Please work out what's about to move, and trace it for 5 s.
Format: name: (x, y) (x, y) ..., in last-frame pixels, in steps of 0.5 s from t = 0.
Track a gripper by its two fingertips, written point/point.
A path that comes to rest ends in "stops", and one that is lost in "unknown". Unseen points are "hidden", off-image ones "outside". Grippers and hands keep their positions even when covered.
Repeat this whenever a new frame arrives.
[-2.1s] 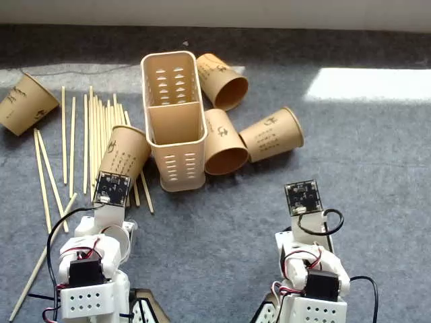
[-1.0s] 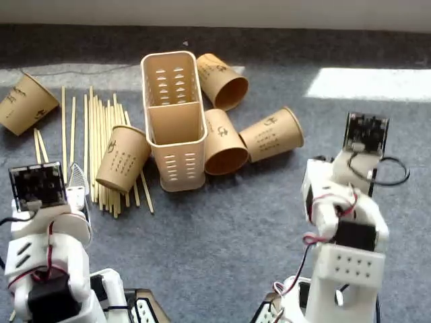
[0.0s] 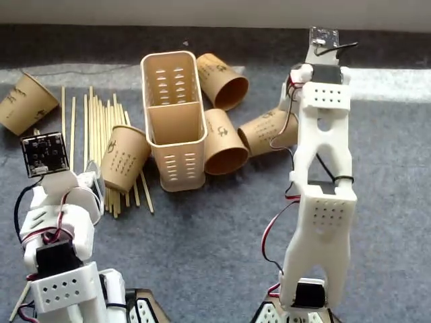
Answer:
brown paper cup: (271, 131) (271, 137) (267, 143) (277, 140) (292, 133) (292, 135) (292, 136) (289, 138) (312, 92) (275, 76) (222, 69)
left gripper: (75, 167)/(93, 161) (75, 167)/(93, 161) (76, 168)/(95, 162) (79, 169)/(100, 164) (82, 170)/(106, 166) stops
right gripper: (288, 114)/(310, 116) (283, 124)/(303, 125) (281, 136)/(299, 136) (297, 118)/(319, 117) (314, 91)/(343, 90) (308, 111)/(331, 111) (302, 131)/(320, 132) (303, 139)/(314, 140) (323, 94)/(331, 94) (287, 78)/(295, 77) (236, 73)/(244, 71)

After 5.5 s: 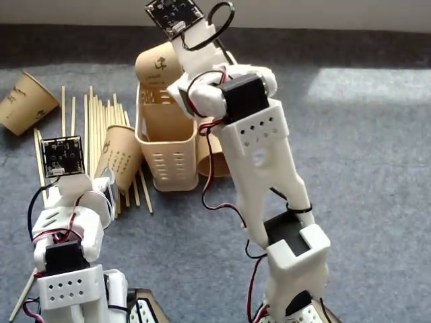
brown paper cup: (168, 63) (170, 67) (167, 55) (174, 49) (183, 56) (180, 62) (179, 59) (181, 58) (181, 59) (173, 72) (167, 81)
left gripper: (84, 171)/(108, 168) (84, 171)/(108, 168) (84, 171)/(108, 168) (87, 172)/(111, 168) (90, 172)/(114, 169) (90, 172)/(114, 169) (73, 157)/(97, 152) (93, 97)/(119, 93) (125, 69)/(151, 67) (73, 68)/(99, 61) (19, 88)/(42, 77)
right gripper: (185, 69)/(193, 65) (186, 76)/(193, 70) (185, 66)/(192, 60) (190, 60)/(196, 53) (196, 66)/(200, 58) (191, 69)/(200, 49) (228, 59)/(259, 41) (311, 106)/(345, 110) (324, 183)/(343, 185) (311, 214)/(323, 214) (304, 221)/(314, 220)

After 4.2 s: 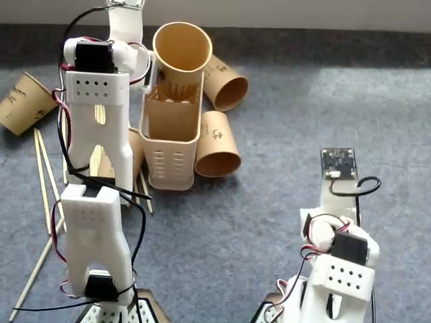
brown paper cup: (181, 59) (167, 81) stops
brown paper cup: (26, 104) (26, 104) (26, 104) (25, 104) (24, 104) (22, 107) (22, 109) hidden (1, 140) stops
wooden chopstick: (43, 257) (43, 257) (43, 257) (43, 257) (43, 257) (43, 257) (43, 257) (45, 258) (51, 262) stops
left gripper: (129, 71)/(154, 69) (35, 66)/(62, 57) (8, 102)/(28, 91) (17, 107)/(36, 98) (22, 112)/(40, 104) (13, 118)/(34, 109) (12, 118)/(32, 109) (19, 112)/(36, 104) outside outside outside
right gripper: (314, 210)/(327, 211) (310, 217)/(321, 217) (300, 223)/(310, 222) stops

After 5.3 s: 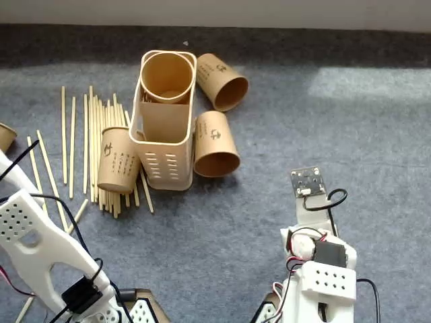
brown paper cup: (167, 81) (167, 81) (167, 81) (167, 81) (167, 81) (167, 81) (170, 66) (169, 79) stops
brown paper cup: (2, 141) (2, 142) (1, 153) (11, 109) (100, 30) (167, 32) (174, 40) (170, 65) (169, 68) stops
brown paper cup: (119, 159) (119, 159) (119, 159) (119, 159) (119, 159) (119, 159) (117, 159) (116, 159) (116, 159) (116, 159) (116, 168)
beige plastic utensil holder: (165, 120) (165, 120) (165, 120) (165, 120) (165, 120) (165, 120) (166, 106) (162, 118) stops
left gripper: outside outside outside (7, 94)/(15, 92) (69, 12)/(76, 11) (143, 15)/(150, 13) (152, 43)/(160, 42) (147, 59)/(162, 58) (85, 113)/(110, 110) (47, 143)/(77, 137) (67, 144)/(91, 140)
right gripper: (297, 223)/(306, 222) (297, 223)/(306, 222) (297, 223)/(306, 222) (297, 223)/(306, 222) (297, 223)/(306, 222) (297, 223)/(306, 222) (297, 223)/(306, 222) (297, 223)/(306, 222) (297, 223)/(306, 222) (291, 213)/(300, 211) (285, 213)/(295, 211)

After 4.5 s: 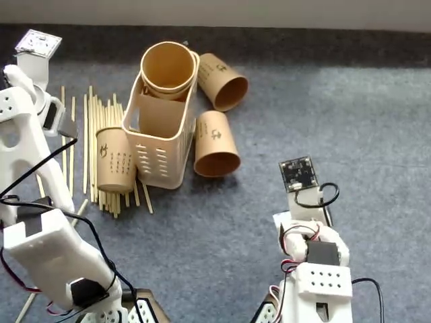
brown paper cup: (116, 159) (116, 168) (116, 177) (119, 190) (119, 195) (104, 191) (104, 138) (132, 12) (168, 22) (160, 35) (157, 47)
beige plastic utensil holder: (162, 118) (162, 118) (162, 118) (162, 118) (162, 118) (162, 118) (162, 118) (162, 118) (161, 113) (154, 113) (154, 113)
left gripper: (47, 143)/(77, 137) (67, 144)/(91, 140) (82, 148)/(102, 146) (81, 164)/(98, 161) (82, 178)/(93, 174) (73, 170)/(81, 166) (74, 117)/(81, 114) (94, 5)/(102, 3) (132, 15)/(140, 12) (131, 28)/(139, 27) (112, 39)/(128, 35)
right gripper: (291, 213)/(300, 211) (285, 213)/(295, 211) (280, 214)/(291, 212) (280, 214)/(291, 212) (276, 215)/(290, 213) stops

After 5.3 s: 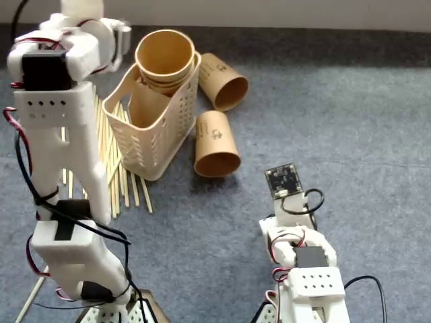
brown paper cup: (168, 77) (168, 77) (175, 81) (175, 84) (168, 84) stops
brown paper cup: (167, 66) (167, 66) (175, 72) (175, 76) (167, 76) stops
brown paper cup: (165, 58) (165, 58) (174, 65) (175, 69) (166, 69) (166, 69) (166, 69) (166, 67) stops
brown paper cup: (217, 145) (217, 145) (219, 144) (219, 144) (218, 144) (218, 139) (218, 145) (217, 143) (205, 105) (193, 66) (180, 44)
beige plastic utensil holder: (154, 113) (154, 113) (169, 119) (174, 122) (168, 122) (168, 122) (168, 122) (168, 120) stops
left gripper: (100, 44)/(125, 38) (79, 140)/(102, 139) (108, 148)/(126, 146) (101, 140)/(117, 138) (68, 121)/(85, 117) (65, 122)/(82, 118) (63, 128)/(79, 124) stops
right gripper: (275, 215)/(290, 213) (275, 215)/(290, 213) (275, 215)/(290, 213) (272, 201)/(288, 199) (250, 168)/(266, 162) (221, 166)/(228, 145) (222, 164)/(228, 133) (220, 151)/(225, 131) (214, 116)/(221, 105) (208, 80)/(217, 78) (196, 60)/(206, 63)

